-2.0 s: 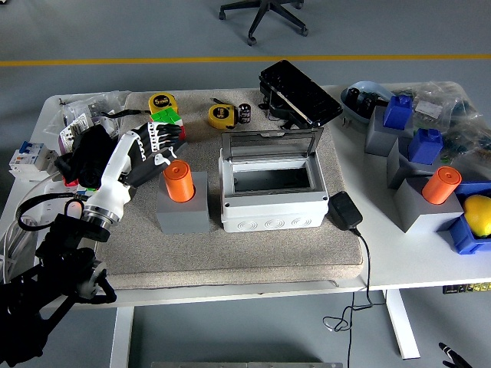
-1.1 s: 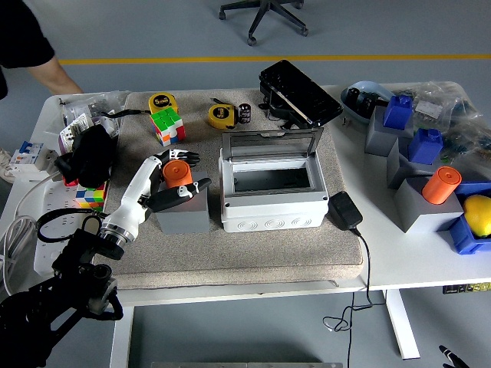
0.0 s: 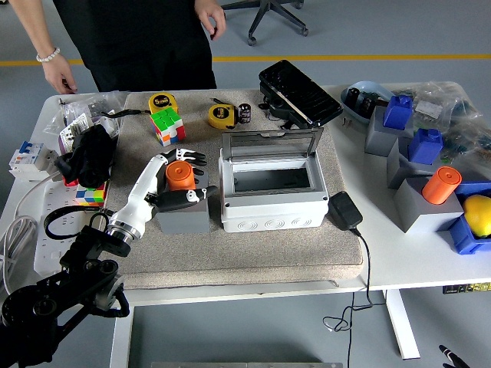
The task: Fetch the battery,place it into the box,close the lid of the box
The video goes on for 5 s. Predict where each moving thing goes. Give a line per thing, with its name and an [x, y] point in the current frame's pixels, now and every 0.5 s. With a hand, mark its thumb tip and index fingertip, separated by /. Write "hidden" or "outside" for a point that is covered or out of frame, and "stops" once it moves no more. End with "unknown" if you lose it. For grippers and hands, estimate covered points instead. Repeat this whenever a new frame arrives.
orange cylindrical battery: [180, 181] [182, 182] [180, 182] [182, 177] [219, 161] [272, 176] [288, 174] [287, 169] [281, 174] [267, 180] [263, 180]
left robot hand: [216, 188]/[205, 156] [218, 186]/[208, 158] [204, 176]/[203, 166] [206, 166]/[205, 158] [248, 165]/[248, 146] [295, 191]/[295, 155] [306, 192]/[312, 157] [306, 188]/[313, 152] [306, 191]/[314, 152] [316, 196]/[317, 151] [334, 187]/[328, 141]
human hand with bracelet on the left: [75, 89]/[72, 94] [116, 60]/[113, 64] [144, 58]/[142, 64] [143, 72]/[142, 78] [152, 77]/[150, 84] [151, 80]/[150, 86] stops
human hand with watch on the right: [212, 33]/[214, 39] [252, 58]/[256, 66] [272, 97]/[293, 109] [272, 100]/[293, 111] [272, 100]/[293, 111] [272, 100]/[293, 111] [272, 100]/[293, 111] [255, 115]/[275, 128] [250, 125]/[265, 138] [251, 128]/[264, 141] [251, 127]/[264, 145]

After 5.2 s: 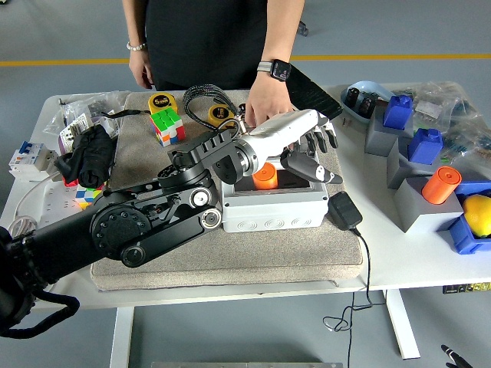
transparent hinged box lid: [272, 141] [272, 141] [272, 141] [273, 156] [274, 166] [273, 172] stops
left robot hand: [341, 181]/[334, 135] [338, 123]/[322, 81] [315, 153]/[300, 117] [325, 175]/[303, 140] [296, 134]/[283, 113] [239, 85]/[235, 80] [126, 72]/[122, 75] [98, 65]/[97, 69] [92, 65]/[91, 71] [80, 57]/[78, 62] [92, 64]/[90, 68]
right robot hand: [447, 364]/[443, 346] [445, 364]/[441, 347] [445, 363]/[440, 344] [445, 364]/[441, 346] [444, 365]/[440, 346] [442, 365]/[438, 346] [440, 363]/[435, 345] [437, 363]/[433, 345] stops
human hand with bracelet on the left: [152, 82]/[150, 89] [152, 83]/[150, 89] [152, 83]/[150, 89] [152, 82]/[150, 88] [149, 66]/[148, 72] [147, 50]/[146, 56] outside outside outside outside outside
human hand with watch on the right: [251, 127]/[265, 147] [252, 129]/[265, 150] [252, 129]/[265, 149] [253, 128]/[265, 143] [251, 127]/[267, 143] [221, 109]/[238, 126] [110, 37]/[114, 52] outside outside outside outside

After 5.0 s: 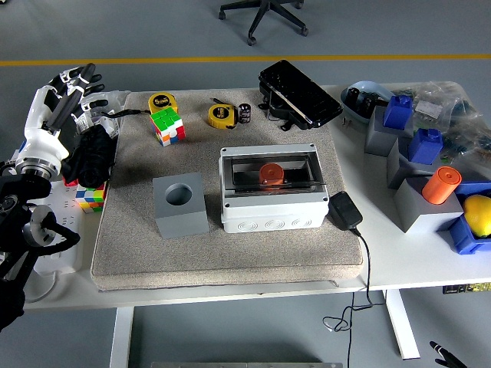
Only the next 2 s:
left robot hand: [92, 64]/[90, 68] [105, 71]/[101, 75] [102, 67]/[99, 71] stops

